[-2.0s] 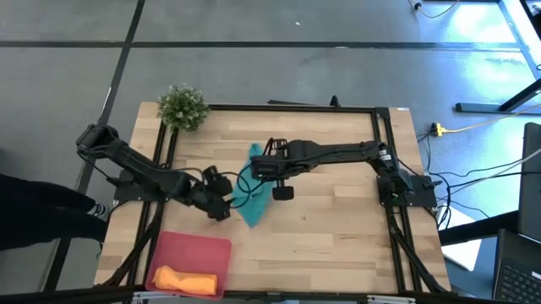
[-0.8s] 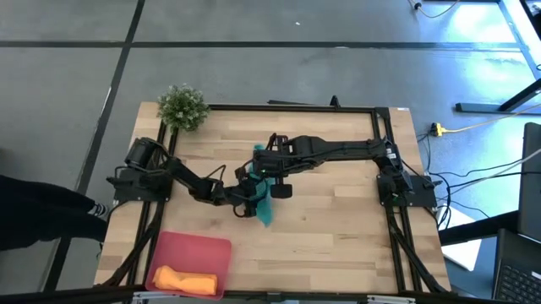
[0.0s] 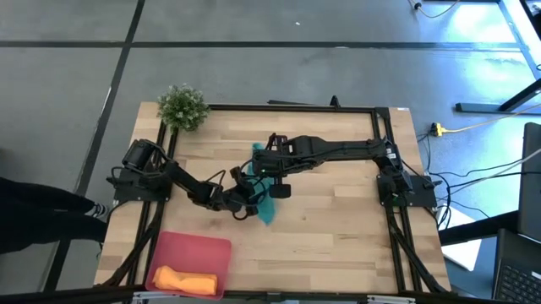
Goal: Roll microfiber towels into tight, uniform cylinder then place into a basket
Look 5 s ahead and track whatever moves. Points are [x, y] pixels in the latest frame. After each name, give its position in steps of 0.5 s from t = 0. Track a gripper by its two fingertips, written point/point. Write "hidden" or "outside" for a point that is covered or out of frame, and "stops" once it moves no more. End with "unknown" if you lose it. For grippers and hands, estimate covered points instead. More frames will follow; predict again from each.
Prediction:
robot's left gripper: [260, 177]/[266, 191] [260, 179]/[266, 192] [259, 179]/[264, 188] [261, 190]/[261, 190] [263, 192]/[264, 194] [263, 186]/[265, 191] [261, 181]/[263, 186] [260, 183]/[260, 183] [251, 181]/[251, 181] [228, 175]/[228, 175] [224, 181]/[224, 181]
robot's right gripper: [270, 168]/[270, 168] [270, 168]/[270, 168] [270, 168]/[270, 168] [270, 168]/[270, 168] [270, 168]/[270, 168] [270, 168]/[270, 168] [268, 168]/[268, 167] [269, 168]/[269, 167] [280, 160]/[280, 160] [291, 149]/[292, 149] [287, 150]/[287, 149]

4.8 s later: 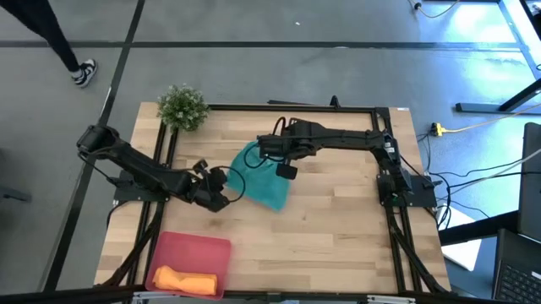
teal microfiber towel: [260, 174] [262, 177] [262, 179] [262, 179] [262, 179] [261, 179] [261, 179] [262, 180] [262, 168] [261, 153] [263, 142]
robot's left gripper: [226, 179]/[226, 179] [225, 184]/[225, 184] [225, 184]/[225, 184] [224, 184]/[224, 184] [224, 185]/[224, 185] [223, 186]/[223, 186] [223, 186]/[223, 186] [230, 188]/[230, 188] [229, 162]/[229, 162] [222, 142]/[222, 142] [220, 135]/[220, 135]
robot's right gripper: [289, 149]/[290, 148] [284, 158]/[284, 157] [285, 169]/[285, 168] [274, 177]/[275, 169] [277, 221]/[274, 212] [276, 221]/[274, 212] [272, 213]/[272, 212] [272, 204]/[272, 203] [283, 169]/[283, 169] [294, 139]/[294, 139] [297, 125]/[297, 125]

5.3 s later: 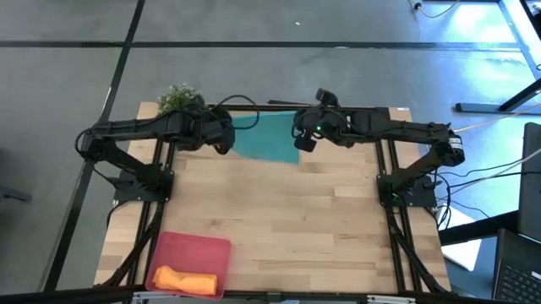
teal microfiber towel: [265, 136] [265, 149] [270, 176] [272, 184] [273, 183] [274, 181] [275, 178] [275, 176] [274, 176] [274, 176] [268, 185]
robot's left gripper: [219, 117]/[219, 117] [223, 143]/[223, 143] [228, 188]/[228, 188] [231, 201]/[231, 201] [236, 179]/[236, 179] [241, 167]/[241, 167] [243, 166]/[243, 166] [243, 162]/[244, 163] [243, 152]/[247, 156] [249, 166]/[251, 171] [245, 180]/[247, 186]
robot's right gripper: [300, 112]/[300, 112] [300, 146]/[300, 145] [301, 197]/[301, 197] [304, 217]/[304, 216] [309, 192]/[309, 192] [310, 179]/[310, 179] [312, 176]/[312, 176] [312, 173]/[313, 171] [303, 181]/[306, 173] [300, 195]/[301, 189] [291, 213]/[292, 207]

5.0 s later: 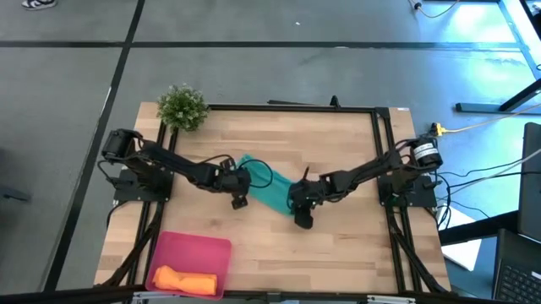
teal microfiber towel: [268, 185] [267, 185] [266, 184] [264, 185] [262, 187] [261, 186] [260, 185] [258, 178] [255, 165] [257, 173] [262, 188]
robot's left gripper: [245, 180]/[247, 186] [241, 178]/[243, 183] [240, 170]/[241, 175] [245, 159]/[245, 164] [246, 164]/[247, 169] [245, 189]/[245, 195] [243, 200]/[243, 206] [241, 206]/[240, 213] [239, 210]/[239, 216] [237, 191]/[238, 197] [248, 181]/[250, 186]
robot's right gripper: [291, 213]/[292, 207] [290, 194]/[292, 187] [294, 197]/[296, 191] [286, 215]/[288, 208] [282, 221]/[282, 213] [282, 221]/[281, 213] [281, 212]/[281, 211] [273, 202]/[273, 202] [268, 170]/[268, 170] [270, 183]/[270, 183] [277, 216]/[277, 216]

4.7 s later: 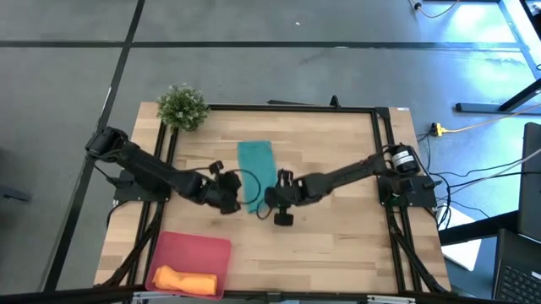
teal microfiber towel: [258, 176] [265, 196] [265, 187] [264, 183] [260, 183] stops
robot's left gripper: [239, 181]/[241, 186] [248, 182]/[250, 187] [252, 186]/[254, 192] [251, 187]/[253, 193] [246, 182]/[247, 188] [241, 173]/[243, 179] [241, 175]/[243, 181] [241, 175]/[243, 181] [241, 175]/[243, 181] [242, 181]/[243, 187] [240, 190]/[241, 196]
robot's right gripper: [273, 198]/[273, 198] [277, 218]/[277, 218] [273, 194]/[273, 194] [274, 176]/[274, 176] [273, 174]/[273, 174] [270, 182]/[270, 182] [269, 187]/[269, 187] [265, 187]/[265, 182] [265, 190]/[265, 180] [272, 202]/[271, 192] [269, 207]/[271, 197]

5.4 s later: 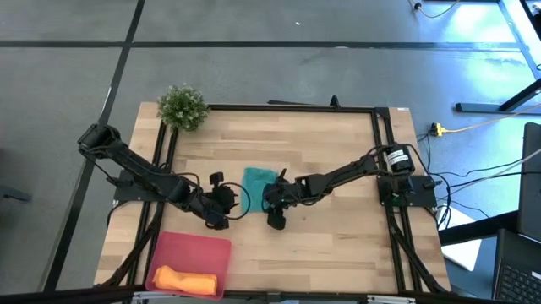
teal microfiber towel: [259, 190] [259, 190] [259, 190] [259, 190] [258, 191] [256, 196] [254, 201] [254, 199] [254, 197] stops
robot's left gripper: [239, 197]/[239, 203] [237, 199]/[238, 206] [237, 200]/[237, 207] [234, 202]/[234, 208] [234, 202]/[234, 208] [235, 202]/[235, 208] [235, 202]/[235, 208] [240, 202]/[239, 208] [246, 206]/[245, 212] stops
robot's right gripper: [264, 212]/[265, 203] [266, 218]/[265, 207] [265, 222]/[263, 211] [267, 219]/[264, 208] [267, 211]/[267, 203] [265, 222]/[265, 221] [260, 215]/[260, 215] [260, 210]/[260, 210] [259, 207]/[259, 206] [267, 199]/[267, 199] [266, 192]/[266, 191]

